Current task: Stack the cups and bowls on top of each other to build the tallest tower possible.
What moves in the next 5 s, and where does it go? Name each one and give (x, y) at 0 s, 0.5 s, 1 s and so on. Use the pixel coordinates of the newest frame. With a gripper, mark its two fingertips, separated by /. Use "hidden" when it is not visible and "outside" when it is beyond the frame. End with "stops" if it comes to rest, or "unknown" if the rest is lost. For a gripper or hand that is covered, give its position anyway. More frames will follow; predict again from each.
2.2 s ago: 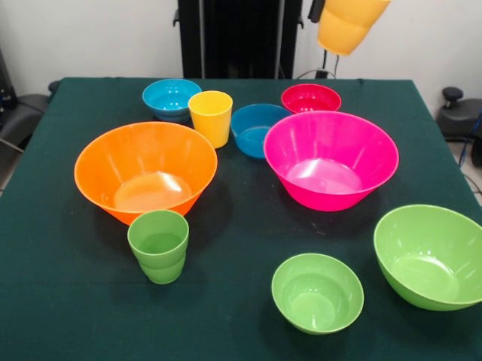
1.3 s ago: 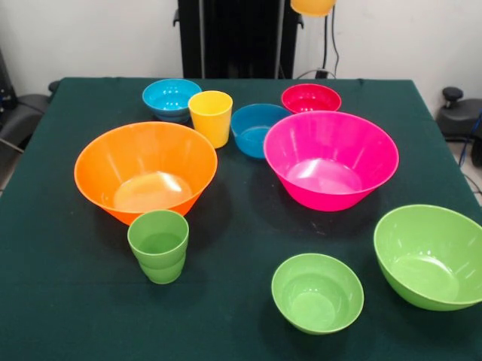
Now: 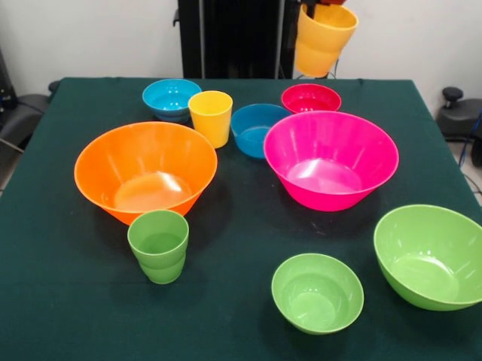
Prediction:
yellow-orange ribbed cup: (325, 38) (320, 61) (330, 81) (335, 98) (329, 107) (323, 108) (337, 108) (359, 109) (360, 114) (346, 121) (330, 129)
gripper: (299, 50)/(299, 50) (296, 71)/(296, 71) (307, 91)/(307, 91) (314, 109)/(314, 109) (305, 115)/(305, 115) (300, 117)/(300, 117) (307, 116)/(307, 116) (336, 118)/(336, 118) (337, 122)/(337, 122) (324, 127)/(324, 127) (307, 134)/(307, 134)

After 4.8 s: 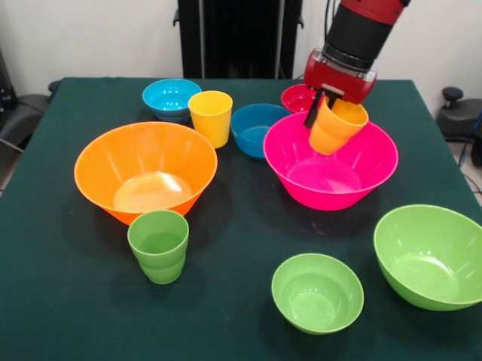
yellow-orange ribbed cup: (337, 125) (323, 135) (326, 142) (336, 151) (341, 161) (339, 163) (340, 161) (345, 160) stops
gripper: (315, 131)/(315, 131) (298, 141)/(298, 141) (303, 149)/(303, 149) (313, 157)/(313, 157) (316, 169)/(316, 169) (313, 172)/(313, 172) (313, 170)/(313, 170) (319, 169)/(319, 169) stops

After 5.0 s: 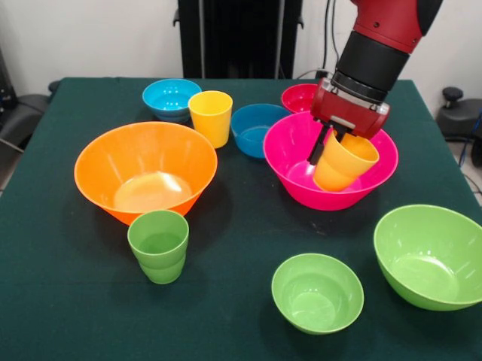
yellow-orange ribbed cup: (345, 160) (345, 160) (345, 160) (345, 160) (345, 160) (343, 160) (343, 160) (343, 160) (328, 167) (323, 171) (329, 169)
gripper: (319, 168)/(319, 168) (319, 168)/(319, 168) (319, 168)/(319, 168) (319, 168)/(319, 168) (319, 168)/(319, 168) (318, 168)/(318, 168) (317, 168)/(317, 168) (317, 168)/(317, 168) (320, 169)/(314, 166) (330, 173)/(304, 162) (326, 172)/(301, 161)

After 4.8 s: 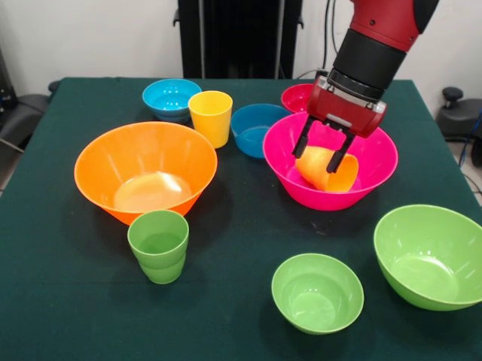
yellow-orange ribbed cup: (327, 169) (332, 168) (338, 164) stops
gripper: (328, 172)/(303, 161) (326, 172)/(300, 160) (326, 171)/(301, 159) (349, 132)/(326, 119) (382, 71)/(360, 55) (355, 86)/(335, 69) (348, 93)/(328, 75) (348, 95)/(327, 77) (341, 101)/(320, 83) (292, 102)/(271, 84) (260, 88)/(241, 70)

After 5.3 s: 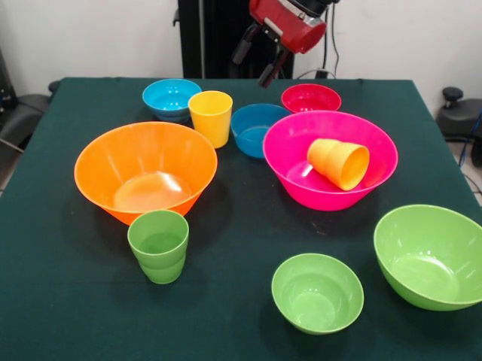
gripper: (258, 85)/(239, 67) (242, 95)/(223, 78) (230, 101)/(210, 85) (234, 103)/(214, 87) (233, 103)/(213, 87) (231, 94)/(211, 79) (226, 70)/(208, 56) (234, 67)/(216, 54) (238, 71)/(220, 57) (225, 84)/(207, 71) (201, 94)/(184, 82)

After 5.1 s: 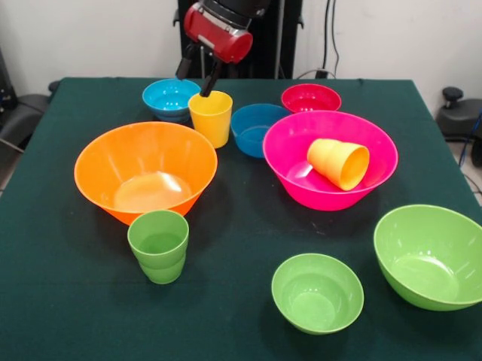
gripper: (201, 95)/(184, 82) (211, 108)/(192, 95) (216, 118)/(196, 105) (211, 122)/(191, 108) (220, 121)/(200, 107) (234, 119)/(213, 104) (229, 110)/(209, 96) (223, 98)/(204, 84) (226, 98)/(208, 84) (216, 106)/(197, 92) (215, 124)/(196, 109)

